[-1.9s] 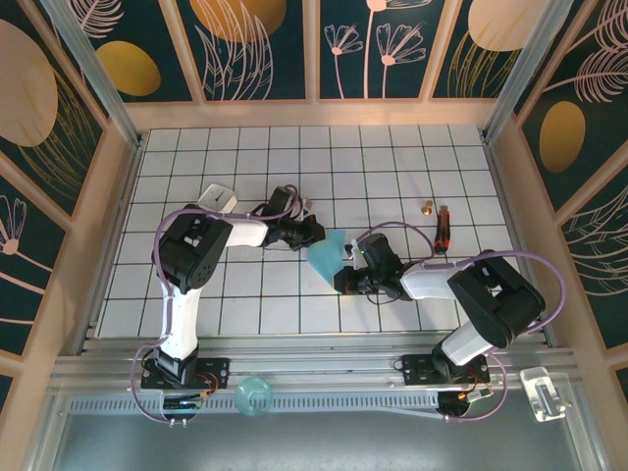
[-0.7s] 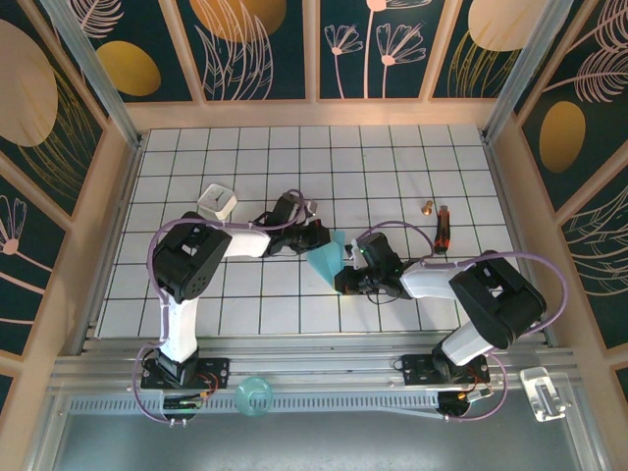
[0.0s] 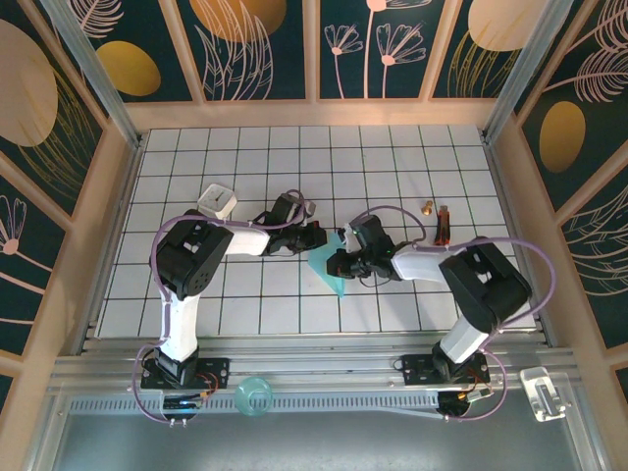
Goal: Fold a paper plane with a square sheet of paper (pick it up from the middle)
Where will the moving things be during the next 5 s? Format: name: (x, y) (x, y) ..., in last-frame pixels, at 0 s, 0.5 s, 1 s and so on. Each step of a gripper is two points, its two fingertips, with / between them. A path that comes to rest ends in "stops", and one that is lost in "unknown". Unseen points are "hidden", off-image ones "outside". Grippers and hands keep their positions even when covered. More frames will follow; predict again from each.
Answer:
robot's left gripper: (326, 241)/(326, 241) (326, 241)/(327, 241) (327, 242)/(328, 242) (322, 238)/(331, 235) (327, 250)/(328, 249) (330, 253)/(331, 253) (330, 252)/(330, 251) (330, 252)/(330, 252) (330, 251)/(331, 250) (321, 234)/(329, 231) (304, 243)/(311, 239)
robot's right gripper: (327, 270)/(327, 270) (334, 280)/(334, 280) (336, 284)/(336, 284) (346, 271)/(346, 271) (334, 282)/(334, 282) (334, 281)/(334, 281) (329, 283)/(329, 283) (332, 291)/(332, 291) (345, 279)/(345, 279) (341, 263)/(345, 264) (329, 256)/(335, 257)

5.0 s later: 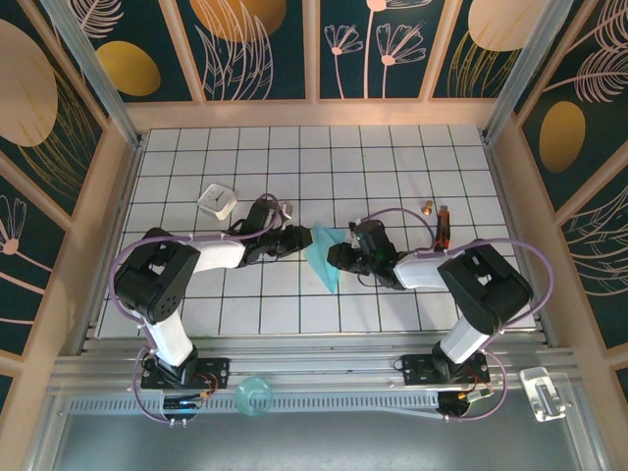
teal folded paper: (326, 254) (335, 246) (337, 244) (339, 241) (337, 241) (336, 241) (333, 238) stops
robot's left gripper: (304, 243)/(311, 239) (297, 240)/(305, 236) (259, 227)/(267, 221) (244, 225)/(253, 218) (279, 235)/(286, 231) (330, 240)/(331, 240) (324, 234)/(325, 234) (328, 235)/(330, 235) (323, 227)/(327, 227) (327, 246)/(328, 246) (327, 246)/(327, 246)
robot's right gripper: (329, 256)/(335, 257) (339, 247)/(339, 247) (361, 224)/(361, 224) (325, 251)/(329, 248) (319, 239)/(326, 238) (344, 255)/(345, 255) (322, 265)/(322, 265) (353, 236)/(356, 237) (367, 242)/(374, 246) (363, 248)/(373, 252) (347, 243)/(357, 249)

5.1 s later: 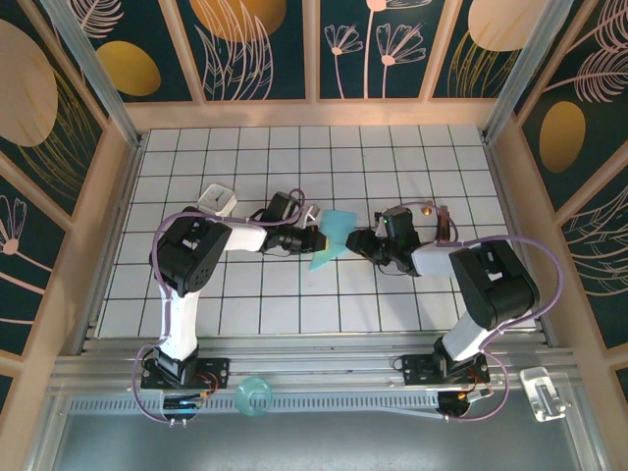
teal folded paper: (334, 235) (332, 238) (331, 239) (331, 237) (333, 242) (334, 244) (335, 246) (336, 249) (336, 252) stops
robot's left gripper: (326, 247)/(327, 247) (324, 249)/(324, 249) (321, 248)/(324, 247) (317, 252)/(331, 260) (324, 251)/(338, 263) (324, 251)/(332, 258) (327, 254)/(331, 257) (329, 258)/(330, 258) (331, 263)/(331, 263) (328, 266)/(328, 266) (325, 270)/(326, 270)
robot's right gripper: (347, 243)/(357, 249) (342, 241)/(351, 246) (345, 241)/(345, 241) (344, 239)/(344, 239) (344, 244)/(344, 244) (344, 245)/(344, 245) (343, 245)/(343, 245) (350, 236)/(354, 241) (356, 240)/(364, 246) (349, 243)/(358, 250) (350, 236)/(350, 236)

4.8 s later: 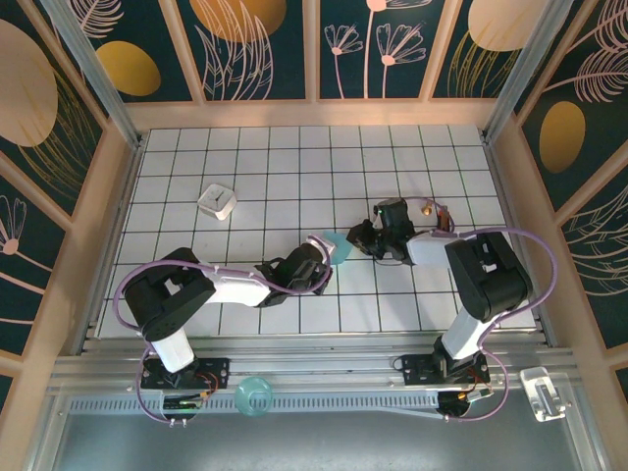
robot's right gripper: (348, 238)/(351, 240) (351, 237)/(351, 237) (348, 228)/(354, 231) (355, 221)/(361, 224) (359, 235)/(366, 238) (353, 250)/(360, 252) (338, 258)/(344, 259) (333, 258)/(339, 259) (333, 258)/(339, 258) (333, 258)/(337, 259) (331, 262)/(335, 262)

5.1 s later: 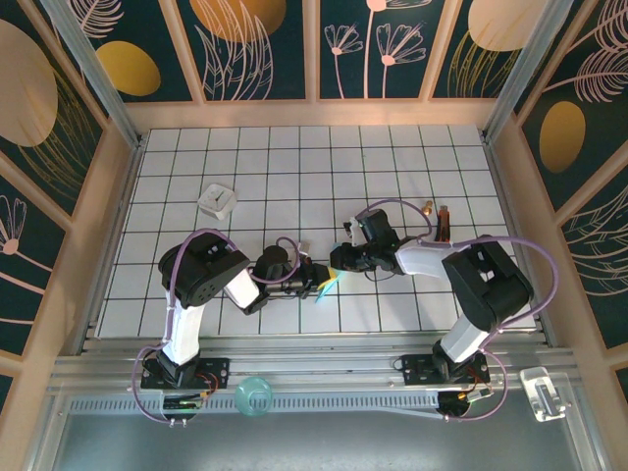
robot's left gripper: (334, 277)/(335, 277) (333, 277)/(334, 276) (331, 277)/(332, 276) (321, 281)/(327, 276) (337, 278)/(340, 278) (337, 285)/(340, 285) (332, 287)/(335, 286) (330, 292)/(334, 292) (329, 294)/(333, 294) (329, 302)/(333, 302) (331, 297)/(336, 297)

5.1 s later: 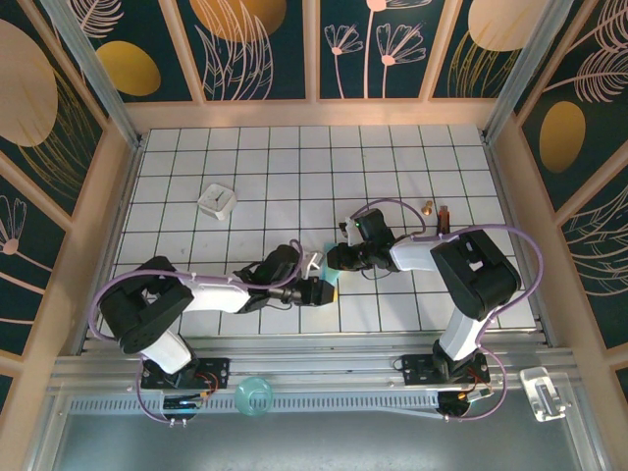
robot's left gripper: (332, 296)/(337, 296) (334, 294)/(338, 294) (329, 298)/(332, 298) (327, 301)/(328, 301) (323, 307)/(324, 307) (320, 310)/(321, 310) (335, 293)/(335, 293) (328, 291)/(328, 291) stops
robot's right gripper: (328, 263)/(332, 263) (328, 262)/(332, 263) (328, 262)/(332, 263) (328, 262)/(332, 263) (328, 263)/(332, 263) (328, 262)/(332, 263) (328, 262)/(332, 262) (328, 262)/(332, 262) (327, 262)/(332, 262) (326, 258)/(331, 258) (329, 278)/(330, 278)

